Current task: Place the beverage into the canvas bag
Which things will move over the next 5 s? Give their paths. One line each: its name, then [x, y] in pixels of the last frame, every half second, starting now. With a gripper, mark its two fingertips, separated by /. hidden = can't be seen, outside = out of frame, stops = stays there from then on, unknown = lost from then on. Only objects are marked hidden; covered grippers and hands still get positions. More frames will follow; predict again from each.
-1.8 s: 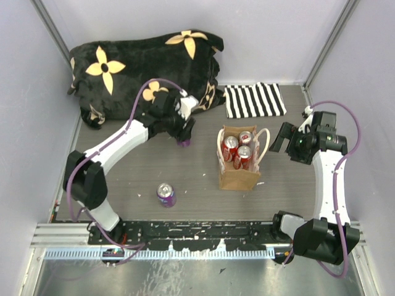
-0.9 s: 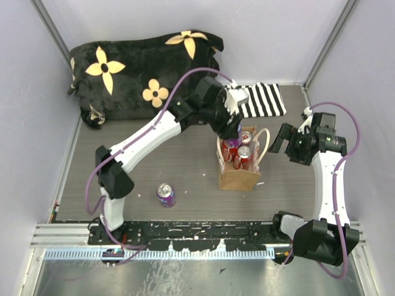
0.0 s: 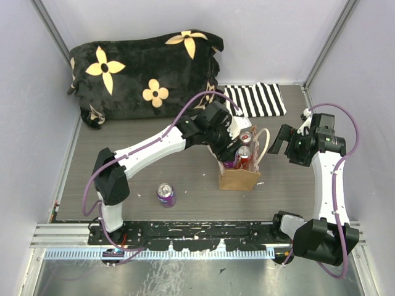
purple soda can: [166, 195] [166, 195] [166, 195] [166, 195] [166, 195] [166, 195] [166, 195] [166, 195] [166, 195] [166, 195] [169, 186]
robot's left gripper: [227, 146]/[233, 159] [226, 152]/[232, 164] [226, 154]/[233, 166] [225, 155]/[233, 169] [226, 152]/[234, 169] [225, 147]/[234, 165] [193, 111]/[207, 131] [161, 175]/[167, 197] [164, 180]/[170, 200] [162, 183]/[169, 202] [164, 180]/[169, 194]

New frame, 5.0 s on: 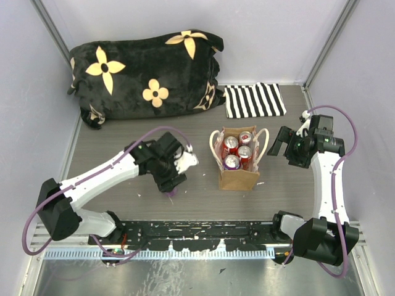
purple soda can: [169, 186] [208, 95] [240, 121] [246, 155] [247, 168] hidden [247, 167] [246, 167] [246, 168] hidden hidden
robot's left gripper: [165, 175]/[170, 189] [191, 88]/[203, 100] [235, 125]/[243, 141] [239, 143]/[245, 159] [240, 159]/[245, 175] [244, 161]/[249, 176] [240, 159]/[247, 172] [239, 161]/[248, 172] [239, 164]/[249, 175] [240, 166]/[250, 178] [242, 167]/[250, 181]

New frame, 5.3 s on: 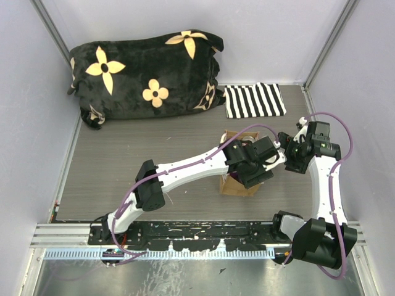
robot's left gripper: [244, 170]/[251, 185] [246, 174]/[252, 189] [246, 173]/[252, 190] [246, 171]/[253, 192] [247, 170]/[254, 192] [248, 167]/[256, 189] [247, 158]/[256, 180] [242, 154]/[252, 176] [229, 158]/[238, 180] [233, 160]/[242, 181] [240, 158]/[250, 179]

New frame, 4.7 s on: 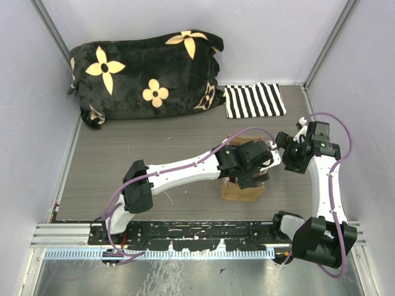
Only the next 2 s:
robot's left gripper: [238, 158]/[247, 180] [242, 157]/[252, 178] [245, 156]/[256, 177] [242, 150]/[254, 172] [216, 134]/[232, 151]
robot's right gripper: [265, 158]/[285, 167] [265, 158]/[285, 167] [265, 159]/[285, 168] [266, 154]/[285, 164] [269, 146]/[289, 156]

